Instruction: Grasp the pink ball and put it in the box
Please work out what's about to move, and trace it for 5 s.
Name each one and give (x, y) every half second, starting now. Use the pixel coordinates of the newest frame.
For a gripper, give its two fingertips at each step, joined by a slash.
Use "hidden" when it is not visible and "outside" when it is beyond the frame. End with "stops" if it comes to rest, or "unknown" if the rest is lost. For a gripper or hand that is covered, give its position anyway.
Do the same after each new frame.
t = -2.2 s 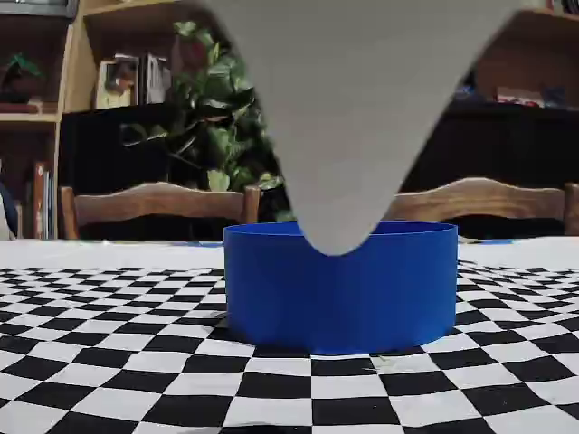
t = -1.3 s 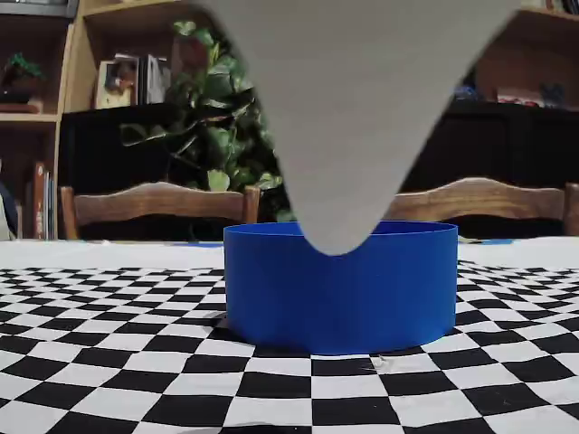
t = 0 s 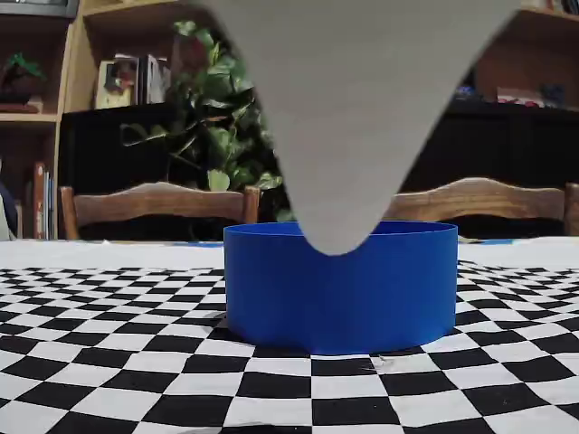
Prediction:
robot gripper: (329, 246)/(335, 252) (329, 246)/(335, 253) (329, 247)/(335, 253) (329, 247)/(335, 253) (325, 155)/(331, 161) (318, 3)/(324, 7) outside outside outside outside outside

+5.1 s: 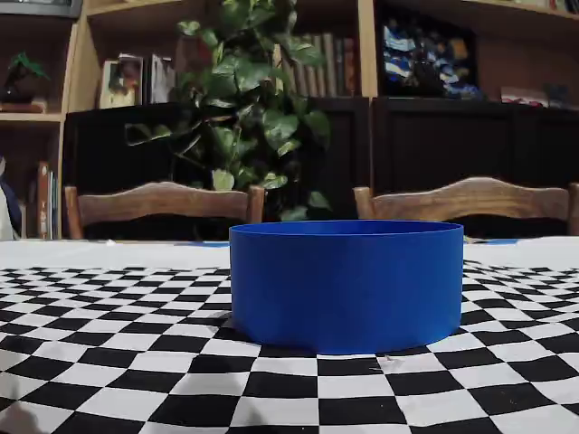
pink faceted ball: hidden (15, 282) (64, 282) (153, 282) (216, 282) (234, 282) (252, 281) (262, 281) stops
robot gripper: outside outside outside outside outside outside outside (126, 18)/(363, 16) (120, 55)/(362, 55) (121, 86)/(360, 88) (131, 108)/(357, 112)

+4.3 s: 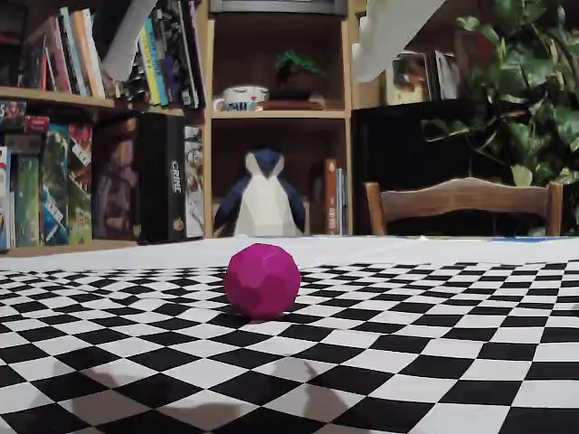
pink faceted ball: (262, 281) (262, 281) (262, 281) (258, 281) (254, 280) (250, 279) (255, 279) (261, 279) stops
robot gripper: (117, 77)/(361, 79) (127, 99)/(358, 102) (137, 121)/(355, 126) (145, 143)/(353, 149) (153, 166)/(351, 172) (161, 188)/(349, 195) (165, 200)/(348, 207) (169, 211)/(348, 219) (173, 221)/(347, 228) (178, 229)/(345, 236) (181, 237)/(345, 244)

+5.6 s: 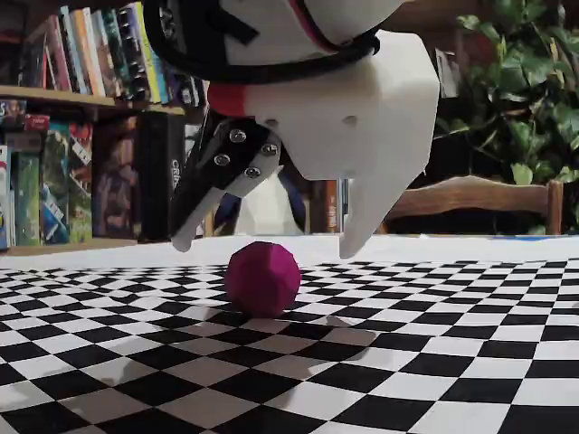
pink faceted ball: (263, 279) (266, 279) (270, 279) (273, 279) (274, 279) (275, 279) (275, 278) (275, 278) (275, 278) (285, 280) (297, 281)
robot gripper: (182, 249)/(345, 256) (184, 253)/(344, 261) (186, 258)/(344, 266) (188, 262)/(344, 269) (190, 262)/(343, 269) (191, 262)/(343, 269) (191, 264)/(343, 271) (191, 267)/(343, 274) (190, 272)/(343, 279) (215, 275)/(344, 279) (245, 277)/(344, 277)

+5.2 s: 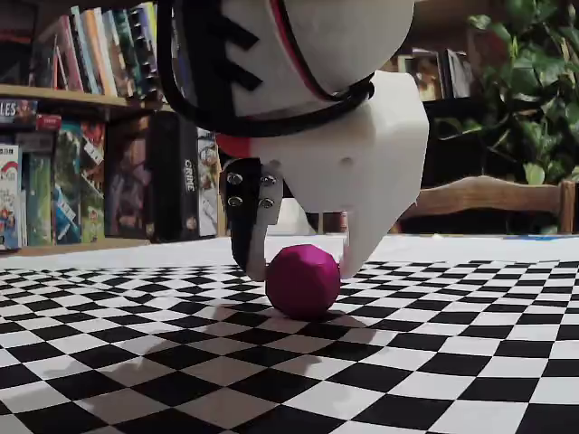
pink faceted ball: (302, 282) (302, 254) (302, 214) (301, 173) (301, 150) (300, 130) (300, 124) stops
robot gripper: (258, 278)/(345, 276) (258, 251)/(345, 250) (256, 212)/(345, 210) (254, 173)/(346, 171) (253, 150)/(346, 147) (252, 130)/(346, 127) (252, 124)/(346, 121) stops

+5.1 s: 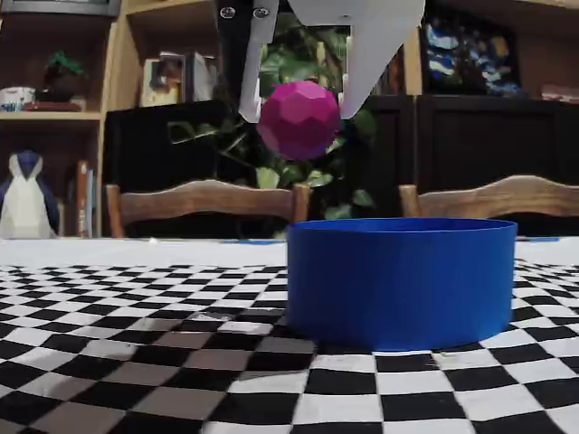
pink faceted ball: (299, 120) (299, 121) (299, 121) (300, 121) (299, 135) (299, 151) (300, 165) (300, 180) stops
robot gripper: (251, 119)/(345, 117) (251, 120)/(345, 117) (251, 120)/(345, 117) (251, 120)/(345, 118) (250, 135)/(344, 131) (250, 150)/(344, 147) (251, 164)/(345, 161) (251, 178)/(346, 175) stops

